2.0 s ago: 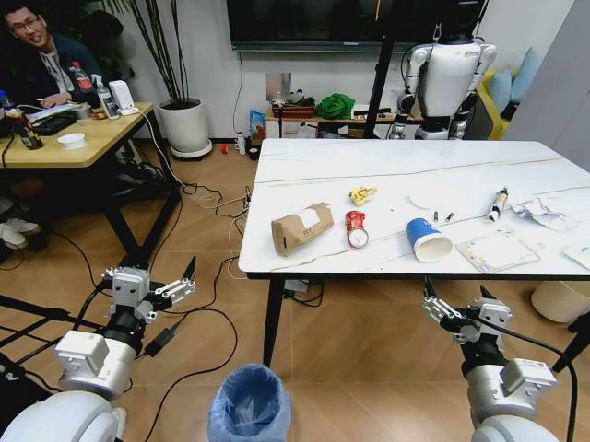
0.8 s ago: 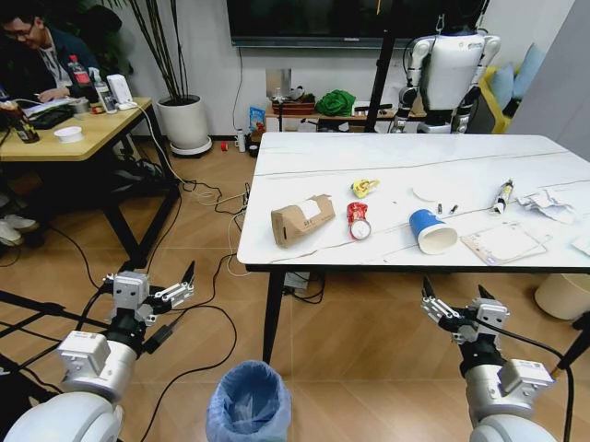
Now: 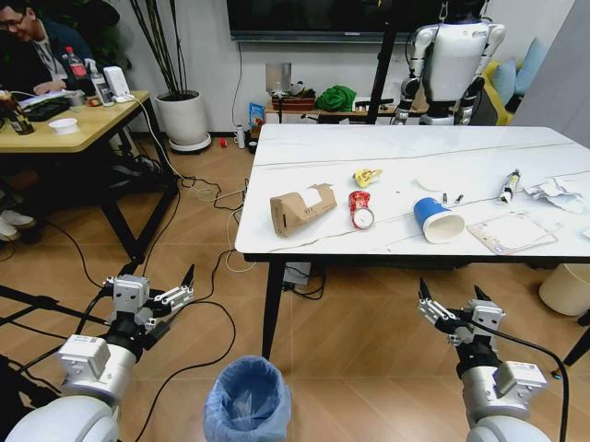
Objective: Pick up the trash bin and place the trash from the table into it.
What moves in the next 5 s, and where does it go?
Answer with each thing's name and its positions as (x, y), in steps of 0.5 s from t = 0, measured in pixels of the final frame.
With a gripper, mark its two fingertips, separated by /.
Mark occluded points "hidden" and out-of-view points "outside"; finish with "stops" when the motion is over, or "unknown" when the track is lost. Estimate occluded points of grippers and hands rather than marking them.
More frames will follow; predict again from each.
trash bin with blue liner: (247, 401) (247, 400) (246, 398) (245, 396) (245, 394) (244, 392) (242, 390) (242, 388) (241, 386) stops
crushed red can: (361, 210) (362, 203) (364, 196) (366, 188) (368, 181) (370, 172) (372, 162) (374, 153) (376, 143) (378, 134) (380, 127)
brown cardboard box: (301, 209) (301, 203) (302, 195) (302, 187) (302, 179) (302, 170) (302, 161) (303, 151) (303, 140) (303, 128) (303, 121)
robot's right gripper: (471, 286)/(424, 280) (469, 285)/(423, 280) (463, 284)/(418, 280) (463, 286)/(418, 281) (464, 285)/(419, 280) (467, 289)/(421, 284) (465, 288)/(419, 283) (465, 290)/(419, 285) (463, 288)/(417, 283) stops

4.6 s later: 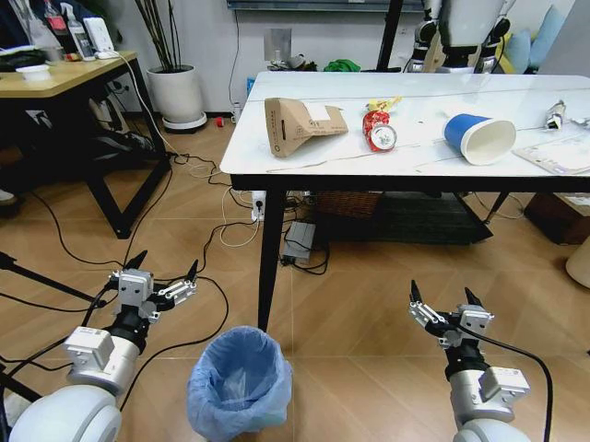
trash bin with blue liner: (240, 383) (239, 382) (238, 380) (238, 379) (238, 379) (238, 379) (241, 377) (245, 372) (249, 367) (249, 361) (248, 354)
crushed red can: (379, 132) (380, 125) (382, 119) (383, 114) (383, 115) (383, 115) (382, 115) (382, 115) (382, 115) (381, 120) (379, 127)
brown cardboard box: (303, 126) (303, 119) (303, 112) (303, 107) (303, 107) (303, 108) (303, 108) (303, 108) (303, 108) (303, 114) (303, 121)
robot's left gripper: (149, 256)/(195, 263) (149, 257)/(194, 265) (151, 300)/(190, 305) (174, 339)/(210, 343) (183, 349)/(217, 351) (190, 358)/(223, 360) (196, 357)/(217, 359) (209, 357)/(211, 357) (214, 354)/(214, 354) (205, 331)/(205, 331) (201, 323)/(202, 323)
robot's right gripper: (461, 288)/(416, 283) (459, 288)/(413, 283) (455, 289)/(411, 284) (456, 290)/(411, 286) (456, 293)/(411, 289) stops

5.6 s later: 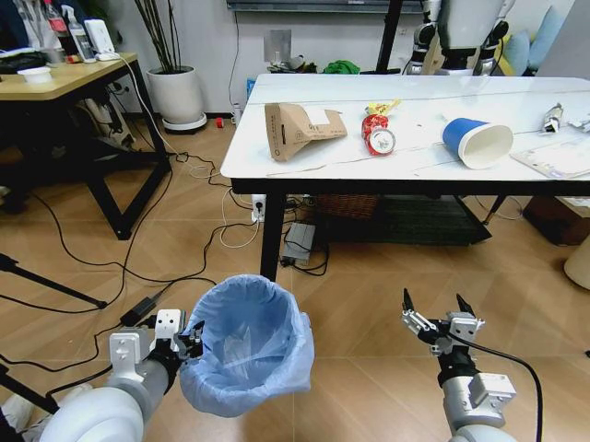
trash bin with blue liner: (247, 345) (248, 347) (246, 354) (243, 363) (240, 368) (238, 366) (235, 365) stops
crushed red can: (378, 134) (375, 146) (373, 155) (371, 164) (369, 173) (368, 181) (366, 189) (364, 197) (362, 205) (360, 211) (359, 217)
brown cardboard box: (303, 130) (303, 143) (303, 154) (303, 163) (302, 172) (302, 180) (302, 188) (302, 197) (301, 204) (301, 211) (301, 217)
robot's left gripper: (202, 324)/(202, 324) (202, 326)/(203, 326) (201, 327)/(201, 327) (197, 339)/(197, 339) (191, 353)/(191, 353) (185, 350)/(185, 350) (186, 345)/(186, 345) stops

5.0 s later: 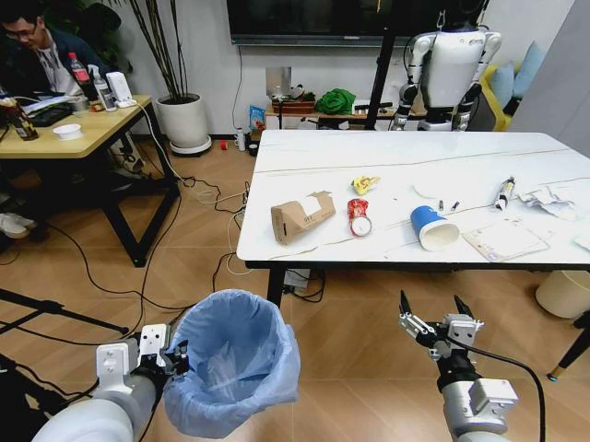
trash bin with blue liner: (232, 363) (233, 363) (234, 363) (234, 363) (234, 364) (236, 361) (240, 362) (244, 362) (244, 356) (244, 351) (245, 350)
crushed red can: (359, 217) (357, 224) (356, 231) (355, 236) (353, 241) stops
brown cardboard box: (301, 217) (301, 223) (301, 230) (301, 235) (301, 240) stops
robot's left gripper: (186, 343)/(186, 343) (186, 343)/(186, 343) (187, 343)/(187, 343) (187, 343)/(187, 343) (187, 344)/(187, 344) (187, 342)/(188, 342) (197, 337)/(197, 337) (198, 343)/(198, 343) (197, 336)/(197, 336) (198, 329)/(199, 329) (199, 329)/(200, 329)
robot's right gripper: (450, 295)/(405, 293) (451, 295)/(405, 292) (451, 295)/(405, 292) (452, 294)/(406, 291) (452, 293)/(406, 291) (456, 291)/(412, 285) (451, 261)/(411, 252) (429, 229)/(392, 230) (371, 227)/(340, 227) (369, 243)/(339, 242) (368, 249)/(339, 246)

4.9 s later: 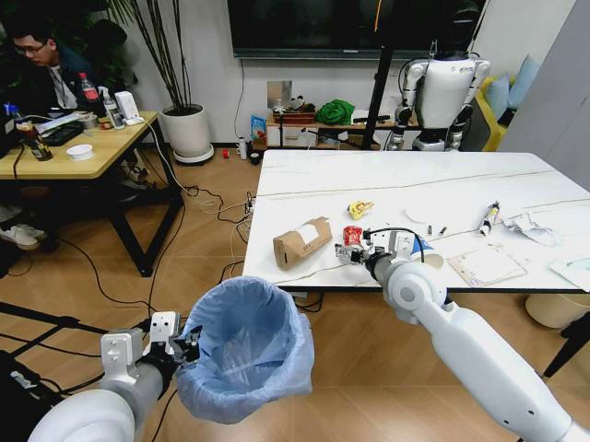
trash bin with blue liner: (245, 350) (245, 350) (244, 349) (244, 348) (251, 355) (257, 362) (261, 363) (264, 364) (263, 364) (261, 362) (262, 359)
crushed red can: (353, 244) (353, 244) (355, 243) (351, 224) (303, 255) (254, 286) (268, 331) (278, 367) stops
robot's left gripper: (199, 329)/(200, 329) (199, 328)/(199, 328) (199, 328)/(199, 328) (198, 327)/(199, 327) (210, 332)/(210, 332) (212, 339)/(213, 338) (217, 341)/(217, 341) (219, 342)/(219, 342) (217, 340)/(217, 340) stops
robot's right gripper: (368, 248)/(338, 245) (368, 252)/(341, 249) (362, 250)/(348, 249) (358, 233)/(344, 231) (304, 228)/(289, 228) (270, 298)/(254, 304) (278, 325)/(258, 335) (306, 281)/(273, 292) (334, 224)/(302, 224) (297, 233)/(264, 228) (308, 240)/(275, 236)

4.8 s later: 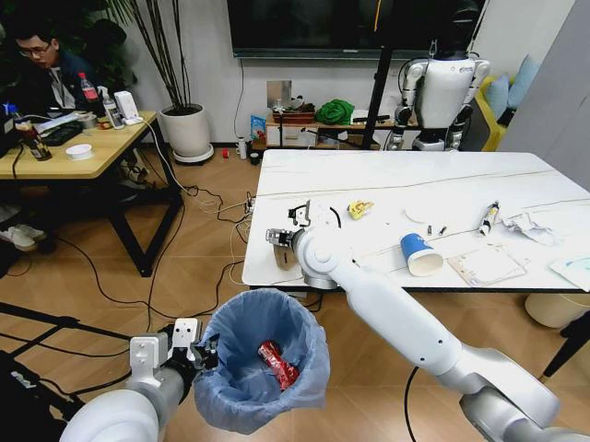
trash bin with blue liner: (262, 360) (262, 357) (262, 356) (262, 356) (265, 359) (270, 363) stops
crushed red can: (278, 365) (278, 362) (278, 361) (278, 359) (281, 363) (286, 368) stops
brown cardboard box: (301, 243) (303, 243) (319, 209) (334, 175) (307, 206) (282, 254) (276, 296) (273, 328) (269, 360) (267, 378) (265, 376)
robot's left gripper: (217, 337)/(217, 337) (217, 334)/(217, 334) (217, 333)/(218, 333) (218, 332)/(219, 332) (219, 331)/(219, 331) (230, 339)/(230, 339) (233, 339)/(233, 339) (233, 339)/(233, 339) (232, 340)/(232, 340) (228, 338)/(229, 338) (225, 334)/(226, 334)
robot's right gripper: (307, 238)/(274, 233) (302, 241)/(279, 238) (306, 238)/(294, 237) (321, 190)/(316, 189) (303, 223)/(298, 223) (269, 283)/(264, 285) (277, 323)/(261, 334) (294, 314)/(261, 340) (326, 268)/(291, 287) (412, 236)/(376, 234) (428, 263)/(395, 253)

